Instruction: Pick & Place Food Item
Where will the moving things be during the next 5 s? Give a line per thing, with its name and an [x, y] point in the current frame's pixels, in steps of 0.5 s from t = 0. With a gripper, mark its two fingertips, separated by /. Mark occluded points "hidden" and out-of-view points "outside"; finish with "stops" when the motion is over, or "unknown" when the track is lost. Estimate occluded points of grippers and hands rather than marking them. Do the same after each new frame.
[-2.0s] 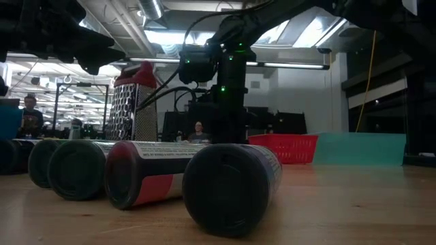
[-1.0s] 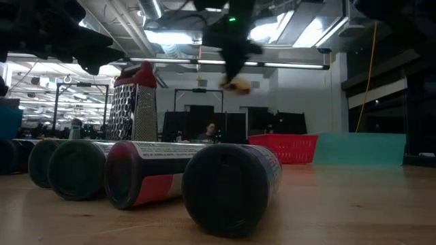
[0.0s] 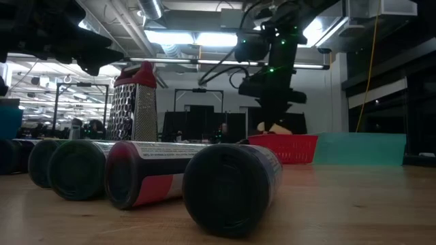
robot's left gripper: [123, 57]/[111, 45] [123, 58]/[112, 47] [123, 58]/[112, 47] [123, 58]/[112, 47] [122, 62]/[111, 51] [109, 102]/[99, 95] [97, 124]/[96, 118] [80, 126]/[80, 119] [48, 132]/[49, 129] [51, 143]/[53, 144] [61, 140]/[64, 137]
robot's right gripper: [266, 131]/[267, 131] [268, 132]/[268, 132] [274, 142]/[274, 142] [259, 140]/[269, 141] [246, 99]/[260, 103] [228, 66]/[243, 73] [229, 66]/[241, 71] [230, 67]/[240, 70] [228, 64]/[237, 69] [226, 59]/[235, 65] [226, 59]/[235, 64]

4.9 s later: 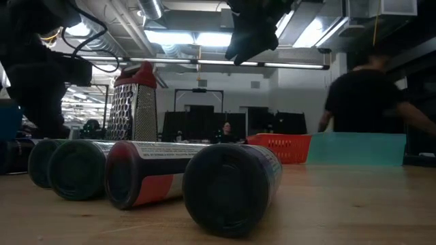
blue frosted toy donut: hidden hidden hidden hidden [130, 112] [162, 83] [176, 67] [188, 47] [202, 39] [207, 40] [231, 65]
robot's left gripper: [59, 141]/[61, 139] [70, 138]/[76, 134] [69, 153]/[73, 154] [90, 151]/[90, 151] [138, 111]/[138, 110] [171, 77]/[171, 77] [179, 63]/[179, 63] [188, 44]/[189, 44] [206, 29]/[206, 30] [205, 34]/[205, 34] [202, 30]/[205, 33]
robot's right gripper: [226, 59]/[235, 64] [226, 58]/[235, 64] [226, 59]/[235, 64] [226, 59]/[235, 64] [227, 59]/[237, 63] [222, 51]/[232, 59] [209, 36]/[222, 48] [196, 16]/[209, 33] [198, 20]/[211, 36] [206, 30]/[207, 31] [217, 48]/[218, 49]

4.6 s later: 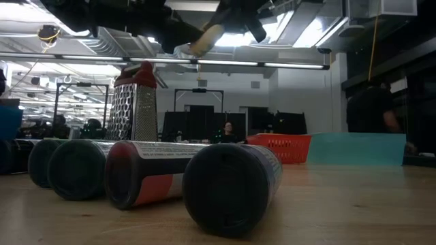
blue frosted toy donut: [208, 40] [236, 71] [265, 102] [278, 120] [272, 122] [272, 125] stops
robot's left gripper: [205, 34]/[206, 34] [199, 30]/[202, 33] [191, 27]/[194, 26] [191, 28]/[194, 27] [192, 29]/[194, 27] [191, 31]/[193, 30] [191, 31]/[193, 30] [186, 34]/[188, 32] [167, 62]/[163, 55] [150, 79]/[146, 75] [151, 72]/[145, 62]
robot's right gripper: [206, 31]/[207, 32] [222, 54]/[223, 55] [264, 98]/[265, 98] [272, 113]/[272, 113] [267, 116]/[267, 115] [258, 123]/[264, 121] [244, 109]/[252, 108] [220, 48]/[230, 51] [217, 36]/[228, 39] [212, 80]/[227, 84] [187, 52]/[206, 70]

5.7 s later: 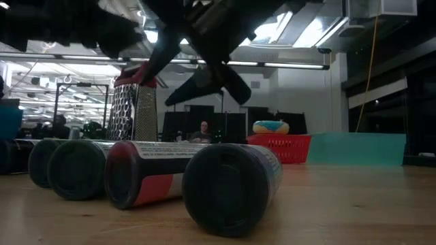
dark blue bottle: [232, 189] [232, 189] [232, 189] [232, 189] [232, 189] [232, 189] [232, 189] [232, 189] [242, 188] [267, 186] [233, 139]
red bottle: [158, 174] [158, 174] [158, 174] [158, 174] [158, 174] [158, 174] [158, 174] [158, 174] [158, 173] [156, 173] [146, 172]
robot's left gripper: [146, 35]/[138, 25] outside [101, 71]/[88, 56] [95, 88]/[83, 73] [96, 87]/[83, 73] [93, 74]/[76, 58] [89, 70]/[69, 52] [88, 73]/[68, 55] [86, 77]/[67, 60] stops
robot's right gripper: [141, 84]/[166, 103] [134, 70]/[157, 93] [130, 65]/[153, 89] [123, 66]/[149, 96] outside outside outside [178, 64]/[263, 86] [187, 164]/[280, 182] [230, 238]/outside [213, 192]/[249, 199]

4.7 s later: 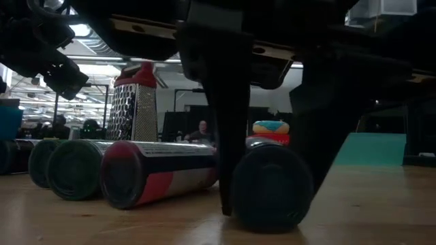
dark blue bottle: [272, 184] [208, 109] [236, 37] [240, 10] hidden hidden hidden hidden hidden hidden hidden
red bottle: [156, 173] [140, 172] [175, 175] [164, 174] stops
robot's right gripper: [232, 233]/[277, 239] [191, 123]/[216, 132] [220, 56]/[237, 63] [222, 24]/[233, 29] outside outside outside outside outside outside outside

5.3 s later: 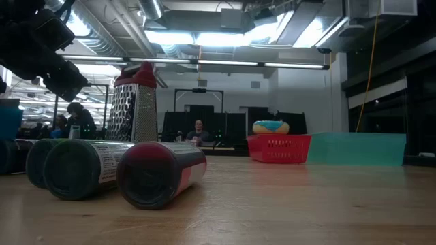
dark blue bottle: hidden hidden hidden hidden hidden hidden hidden [327, 43] [332, 72] [334, 102] [328, 125]
robot's left gripper: [84, 83]/[64, 67] [84, 83]/[64, 67] [84, 83]/[64, 67] [83, 83]/[63, 67] [81, 82]/[61, 66] [81, 82]/[60, 65] [87, 81]/[67, 66] [92, 82]/[75, 70] [98, 84]/[84, 74] [104, 85]/[94, 76] [105, 86]/[96, 77]
robot's right gripper: outside outside outside outside outside outside outside/[280, 1] [303, 46]/[310, 51] [316, 78]/[326, 79] [324, 114]/[335, 117] [308, 132]/[319, 137]

